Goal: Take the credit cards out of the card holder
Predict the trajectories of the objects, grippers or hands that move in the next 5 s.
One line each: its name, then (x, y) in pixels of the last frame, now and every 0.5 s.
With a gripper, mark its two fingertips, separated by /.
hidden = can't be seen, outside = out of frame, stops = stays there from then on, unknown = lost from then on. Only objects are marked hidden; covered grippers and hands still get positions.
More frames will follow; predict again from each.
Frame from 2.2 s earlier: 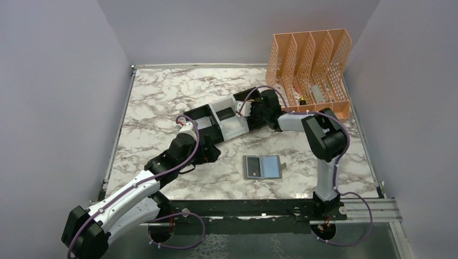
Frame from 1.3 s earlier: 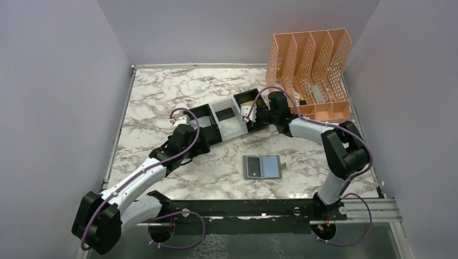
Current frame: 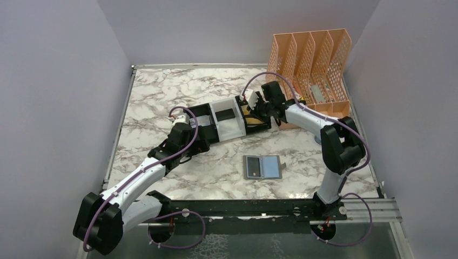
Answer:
robot's left gripper: (190, 148)/(208, 143) (190, 147)/(208, 143) (188, 147)/(206, 142) (186, 146)/(204, 141) (188, 144)/(206, 139) (198, 148)/(213, 144) (231, 158)/(243, 160) (247, 165)/(253, 166) stops
robot's right gripper: (253, 117)/(253, 116) (251, 116)/(253, 114) (252, 123)/(255, 121) (246, 126)/(249, 124) (248, 124)/(255, 119) (255, 157)/(262, 156) (255, 160)/(260, 161) (256, 163)/(260, 164) (257, 164)/(260, 165) (258, 165)/(259, 165) (261, 162)/(262, 162)

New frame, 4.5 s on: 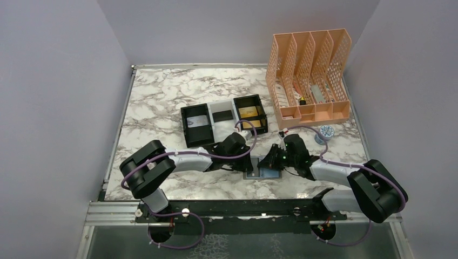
robot's right gripper: (258, 165)/(259, 165) (261, 162)/(262, 163) (264, 163)/(264, 163) (264, 164)/(265, 165) (264, 164)/(265, 165) (263, 165)/(265, 166) (262, 166)/(263, 166) (268, 165)/(269, 165) (268, 165)/(269, 165) (266, 164)/(268, 165) (264, 167)/(265, 168)

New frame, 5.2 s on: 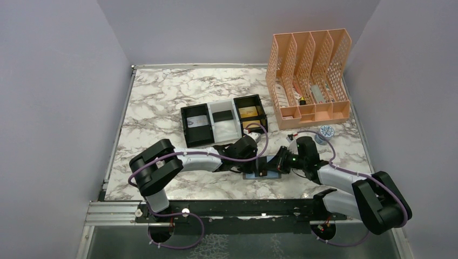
black credit card: (261, 166) (265, 163) (274, 147) (270, 141) (258, 137) hidden hidden hidden hidden hidden (221, 117)
robot's left gripper: (254, 170)/(255, 170) (254, 169)/(255, 170) (251, 168)/(255, 169) (229, 149)/(245, 150) (200, 155)/(219, 153) (196, 156)/(215, 152) (193, 157)/(212, 153) (192, 158)/(211, 154) (192, 157)/(211, 154) (192, 158)/(211, 154) (195, 158)/(214, 155)
robot's right gripper: (263, 166)/(264, 167) (266, 164)/(267, 164) (277, 146)/(278, 146) (273, 143)/(273, 143) (252, 135)/(253, 134) (229, 116)/(229, 115) (222, 113)/(222, 112) (220, 114)/(220, 113) (221, 118)/(221, 113) (220, 122)/(221, 114) (228, 120)/(242, 105)

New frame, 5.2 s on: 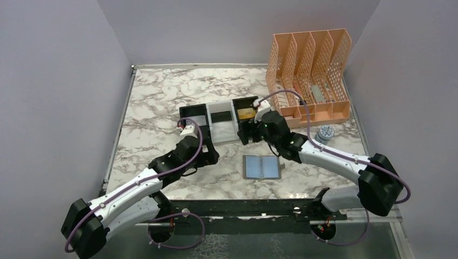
grey card holder with blue sleeves: (262, 167) (262, 167) (262, 167) (261, 167) (261, 167) (262, 167) (261, 167) (255, 167) (249, 168) stops
robot's left gripper: (199, 158)/(218, 155) (207, 158)/(226, 155) (209, 158)/(227, 156) (209, 159)/(227, 156) (212, 160)/(230, 158) (239, 160)/(253, 161) (250, 162)/(259, 163) (250, 167)/(257, 168) (249, 170)/(255, 171) (240, 162)/(248, 164) (232, 164)/(241, 165)
robot's right gripper: (238, 133)/(255, 125) (247, 159)/(262, 158) (246, 162)/(261, 161) (248, 161)/(259, 160) (250, 161)/(258, 160) (258, 155)/(272, 155) (267, 164)/(279, 165) (265, 165)/(270, 166) (259, 166)/(263, 167) stops

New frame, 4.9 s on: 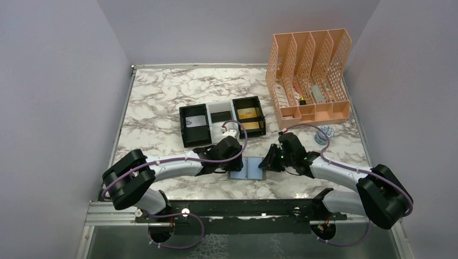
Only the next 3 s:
robot's left gripper: (233, 164)/(242, 165) (234, 164)/(239, 164) (240, 167)/(242, 168) (234, 165)/(238, 165) (216, 148)/(236, 151) (176, 123)/(199, 120) (160, 118)/(184, 112)
robot's right gripper: (259, 166)/(262, 167) (259, 166)/(262, 167) (253, 164)/(254, 164) (260, 157)/(265, 158) (275, 131)/(285, 131) (278, 103)/(301, 101) (282, 102)/(306, 99)

